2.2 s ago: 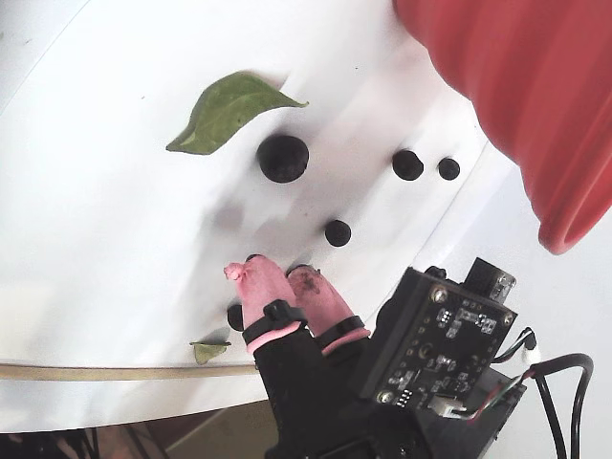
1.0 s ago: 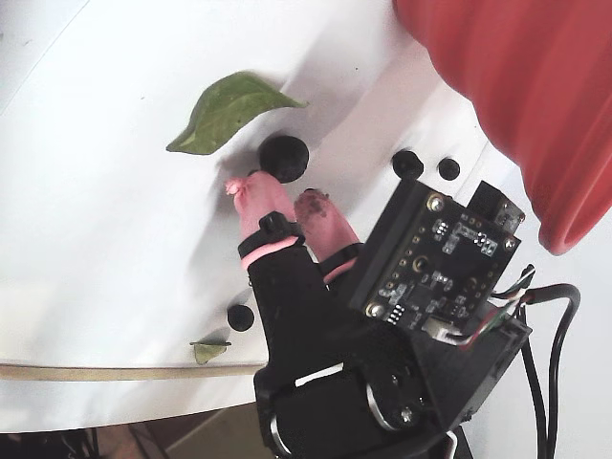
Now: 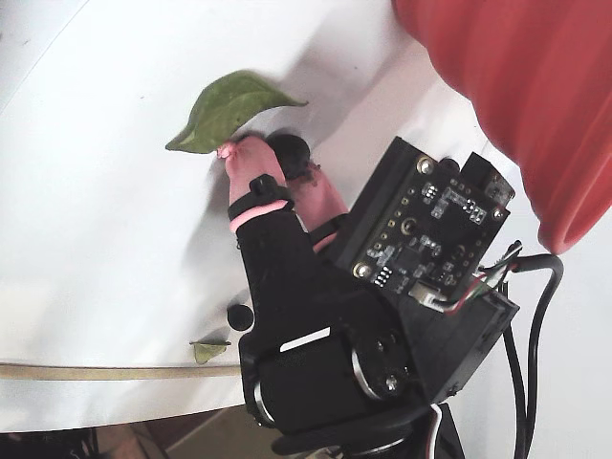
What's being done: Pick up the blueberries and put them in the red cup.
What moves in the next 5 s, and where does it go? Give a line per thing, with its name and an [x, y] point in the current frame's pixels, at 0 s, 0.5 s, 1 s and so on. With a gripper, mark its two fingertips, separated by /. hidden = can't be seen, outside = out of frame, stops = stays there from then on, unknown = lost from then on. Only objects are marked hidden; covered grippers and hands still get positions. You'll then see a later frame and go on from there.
dark blueberry: [286, 157] [286, 157] [286, 157] [287, 158] [287, 158] [288, 158] [285, 157] [271, 187] [260, 228] [257, 289] [263, 346]
black gripper with pink fingertips: [249, 139]/[305, 164] [249, 138]/[306, 164] [252, 138]/[307, 164] [259, 137]/[311, 163] [265, 132]/[316, 157] [267, 126]/[317, 150] [262, 127]/[308, 149] [247, 159]/[293, 178] [235, 202]/[282, 217] [231, 265]/[278, 275] [236, 326]/[282, 329]

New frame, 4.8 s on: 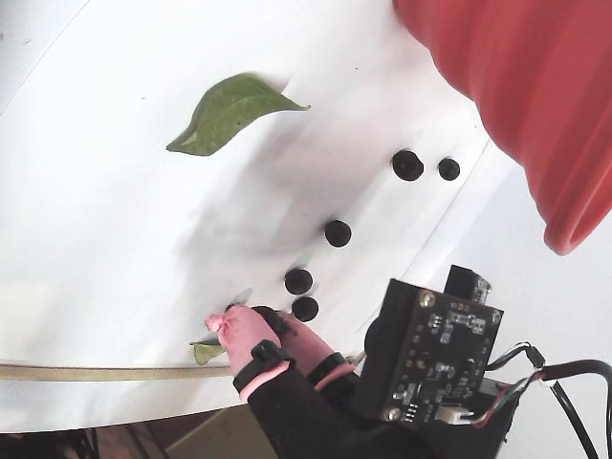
dark blueberry: [258, 329] [269, 371] [333, 363] [409, 343] [486, 322] [544, 302] [596, 278] [610, 256] hidden hidden hidden
black gripper with pink fingertips: [233, 308]/[278, 314] [240, 353]/[288, 352] [310, 341]/[346, 351] [395, 313]/[416, 341] [480, 286]/[486, 330] [543, 266]/[540, 319] [593, 251]/[583, 311] outside outside [593, 317]/[583, 353] [548, 334]/[543, 369]

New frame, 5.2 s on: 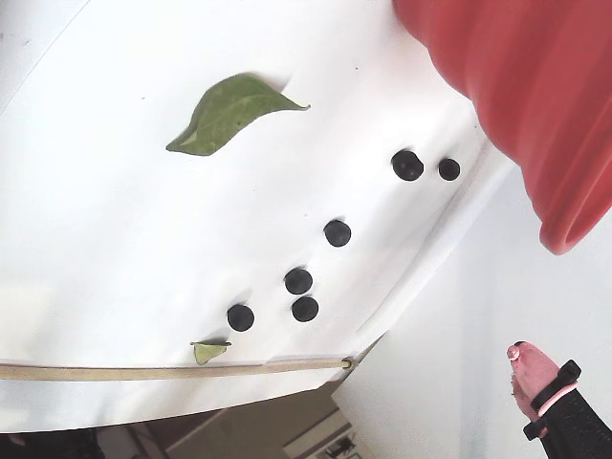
black gripper with pink fingertips: [518, 346]/[516, 380] [496, 340]/[494, 376] [466, 319]/[466, 356] [429, 288]/[434, 327] [393, 257]/[402, 298] [394, 225]/[401, 269] [394, 193]/[401, 239] [395, 161]/[401, 209] [400, 147]/[405, 193] [399, 144]/[402, 188] [400, 144]/[403, 186]

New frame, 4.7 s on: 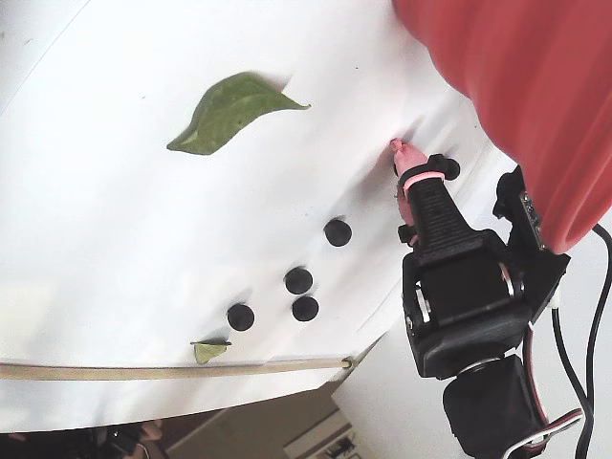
dark blueberry: [408, 166] [410, 167] [408, 176] [408, 207] [433, 229] [463, 243] [493, 258] [529, 268] [573, 274] [603, 276] hidden
black gripper with pink fingertips: [399, 144]/[402, 186] [401, 144]/[404, 185] [399, 152]/[404, 193] [397, 183]/[406, 225] [424, 204]/[432, 246] [455, 219]/[460, 260] [485, 234]/[487, 275] [523, 246]/[520, 286] [570, 253]/[560, 293] [602, 255]/[587, 296] outside

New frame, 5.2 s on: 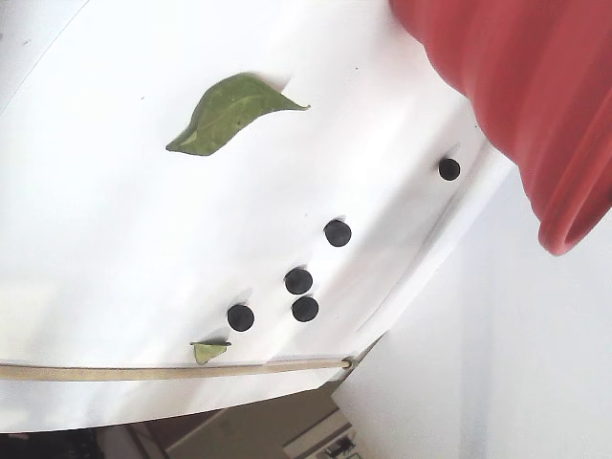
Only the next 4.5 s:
black gripper with pink fingertips: outside outside [587, 289]/[576, 323] [562, 283]/[553, 319] [524, 267]/[517, 305] [494, 242]/[486, 283] [476, 216]/[466, 260] [468, 186]/[459, 232] [461, 156]/[451, 204] [457, 147]/[449, 195]

